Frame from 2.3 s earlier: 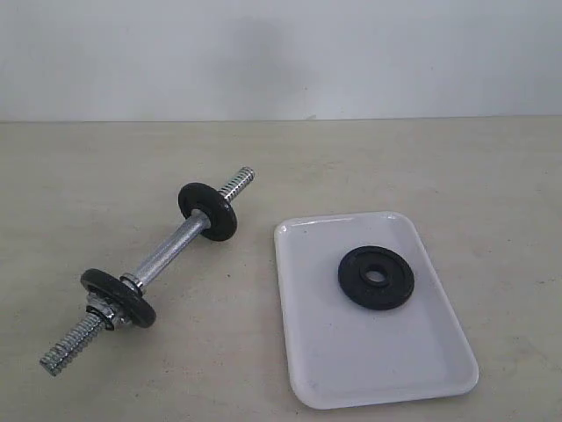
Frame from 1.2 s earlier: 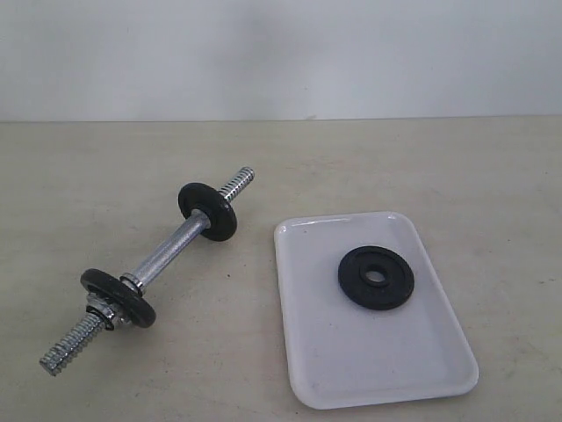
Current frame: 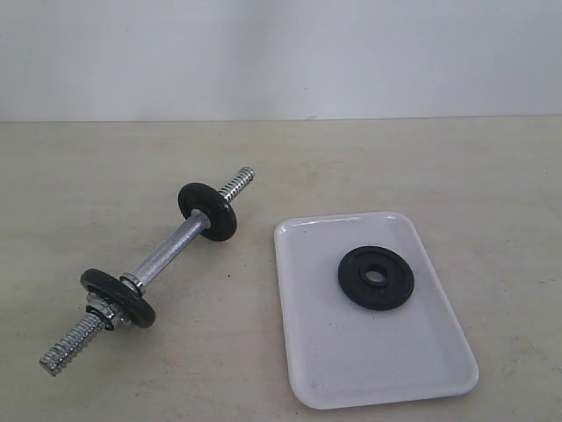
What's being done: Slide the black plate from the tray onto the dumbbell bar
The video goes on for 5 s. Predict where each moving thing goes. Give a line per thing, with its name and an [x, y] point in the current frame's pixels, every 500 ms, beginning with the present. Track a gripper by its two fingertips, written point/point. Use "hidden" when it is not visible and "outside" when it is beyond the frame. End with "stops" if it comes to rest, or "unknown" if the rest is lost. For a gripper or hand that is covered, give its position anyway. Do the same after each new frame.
chrome dumbbell bar with plates: [160, 258] [160, 258] [160, 258] [160, 258] [160, 258] [160, 258] [160, 258] [160, 258] [160, 258] [166, 258] [173, 257]
robot's left gripper: outside outside outside [147, 85]/[149, 86] [128, 167]/[131, 169] [165, 225]/[167, 227] [164, 215]/[175, 227] [153, 208]/[188, 232] [162, 233]/[196, 255] [186, 258]/[212, 274] [195, 264]/[207, 272]
robot's right gripper: outside outside outside [408, 182]/[408, 182] [388, 223]/[388, 223] [373, 228]/[373, 228] [372, 222]/[372, 222] [363, 227]/[379, 212] [352, 229]/[387, 200] [359, 223]/[380, 205] [370, 214]/[370, 214]

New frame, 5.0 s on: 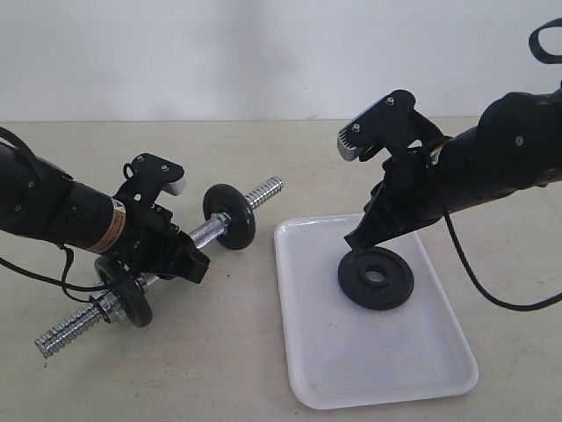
chrome dumbbell bar with plates: [173, 257] [172, 247] [170, 236] [168, 230] [165, 230] [169, 230] [177, 231] stops
robot's left gripper: [195, 264]/[207, 272] [193, 260]/[205, 269] [188, 237]/[200, 247] [188, 215]/[201, 224] [184, 214]/[197, 225] [192, 216]/[205, 227] [202, 217]/[215, 230] stops
robot's right gripper: [370, 214]/[370, 214] [370, 219]/[370, 219] [372, 238]/[372, 238] [377, 241]/[377, 241] [378, 248]/[382, 244] [369, 288]/[419, 247] [356, 288]/[410, 254] [342, 284]/[401, 244] [341, 283]/[399, 242] [340, 299]/[396, 259] [340, 304]/[396, 263]

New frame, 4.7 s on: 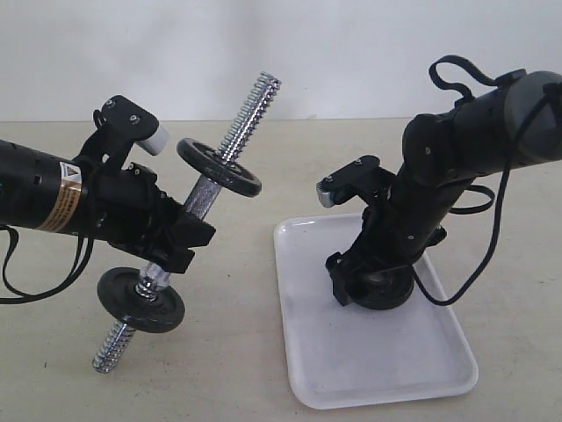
robot's right gripper: [340, 300]/[396, 259] [339, 304]/[395, 264] [341, 307]/[396, 266] [342, 308]/[397, 267] [345, 309]/[403, 270] [350, 310]/[408, 271] [346, 307]/[405, 270] [344, 298]/[395, 267] stops

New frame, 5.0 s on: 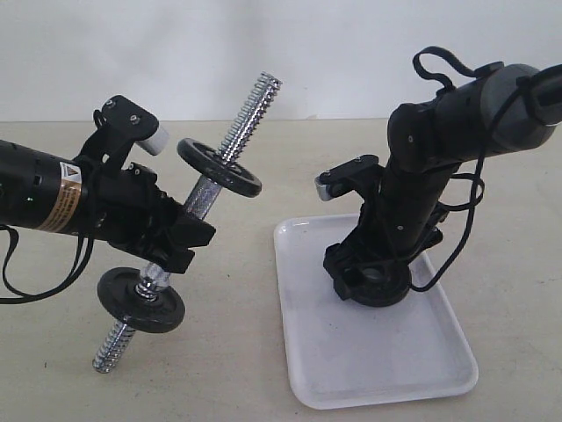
black weight plate: [373, 274] [374, 275] [380, 260] [386, 219] [380, 182] [356, 156] [336, 136] [312, 139] [315, 131] [324, 127] [318, 145]
chrome dumbbell bar with plates: [181, 231] [181, 231] [181, 231] [177, 235] [166, 241] [149, 250] [136, 261] [131, 266] [131, 266] [135, 268] [140, 271]
robot's left gripper: [202, 217]/[215, 230] [202, 217]/[215, 230] [202, 217]/[215, 230] [202, 217]/[215, 230] [183, 227]/[196, 241] [167, 237]/[180, 252] [151, 247]/[161, 265] [151, 247]/[161, 265] [152, 248]/[162, 265] [155, 250]/[165, 268] [164, 256]/[173, 275]
robot's right gripper: [343, 296]/[395, 267] [344, 298]/[396, 268] [351, 287]/[403, 255] [351, 226]/[404, 189] [350, 209]/[404, 171] [320, 181]/[373, 145] [291, 144]/[342, 123] [283, 147]/[326, 130] [292, 136]/[321, 128] [305, 126]/[329, 128] [304, 138]/[327, 138]

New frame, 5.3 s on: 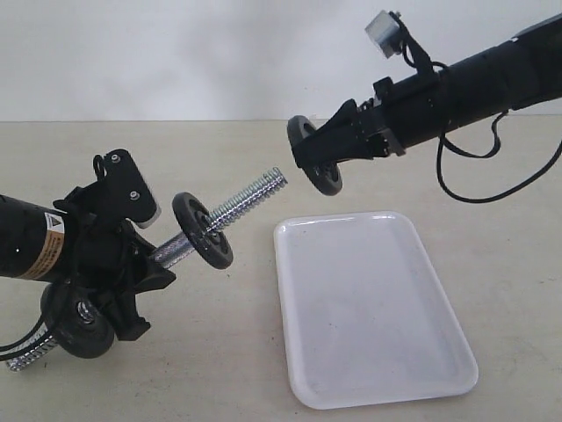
black weight plate: [314, 156] [308, 160] [307, 157] [297, 162] [290, 165] [289, 163] [282, 154] [279, 150] [280, 154] stops
chrome dumbbell bar with plates: [142, 273] [142, 273] [148, 274] [143, 269] [140, 265] [139, 264] [142, 265] [144, 266] [143, 263] [141, 260] [149, 258]
robot's left gripper: [164, 256]/[173, 275] [164, 256]/[173, 275] [170, 256]/[178, 276] [170, 247]/[179, 267] [164, 245]/[173, 264] [163, 245]/[172, 264] [165, 245]/[174, 264] [167, 246]/[176, 265] [158, 241]/[169, 259] [164, 242]/[174, 260] [171, 245]/[180, 264]
robot's right gripper: [296, 154]/[319, 154] [290, 160]/[312, 160] [289, 157]/[311, 158] [288, 155]/[312, 159] [268, 166]/[293, 165] [266, 164]/[291, 162] [259, 150]/[284, 149] [258, 150]/[283, 152] [259, 156]/[284, 157] [259, 158]/[284, 158] [260, 161]/[284, 160]

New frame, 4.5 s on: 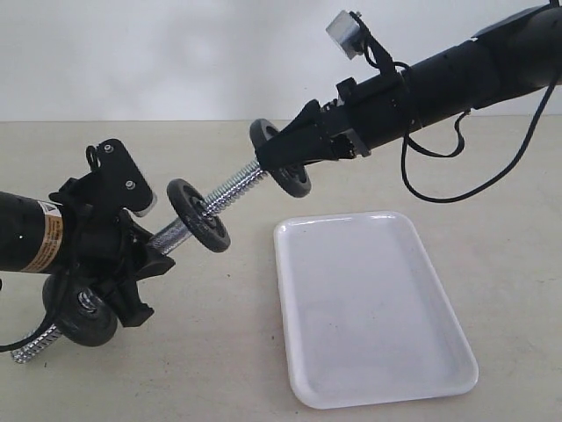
black weight plate: [280, 158] [279, 157] [277, 154] [274, 149] [274, 150] [277, 154] [277, 154] [264, 162] [232, 183] [215, 191] [199, 186]
chrome dumbbell bar with plates: [141, 260] [149, 258] [156, 253] [162, 245] [163, 242] [163, 244] [163, 244] [162, 244] [157, 245] [151, 246] [139, 248]
robot's left gripper: [164, 242]/[174, 260] [171, 245]/[180, 264] [174, 233]/[184, 251] [179, 225]/[190, 243] [181, 220]/[192, 237] [182, 220]/[193, 238] [182, 220]/[193, 238] [180, 220]/[190, 237] [174, 222]/[185, 239] [172, 223]/[183, 240] [160, 223]/[174, 238]
robot's right gripper: [259, 158]/[284, 158] [260, 161]/[284, 160] [256, 152]/[281, 154] [254, 148]/[280, 155] [253, 142]/[280, 154] [256, 150]/[285, 162] [256, 149]/[285, 161] [251, 136]/[280, 153] [246, 124]/[279, 147] [246, 124]/[279, 147] [262, 137]/[268, 142]

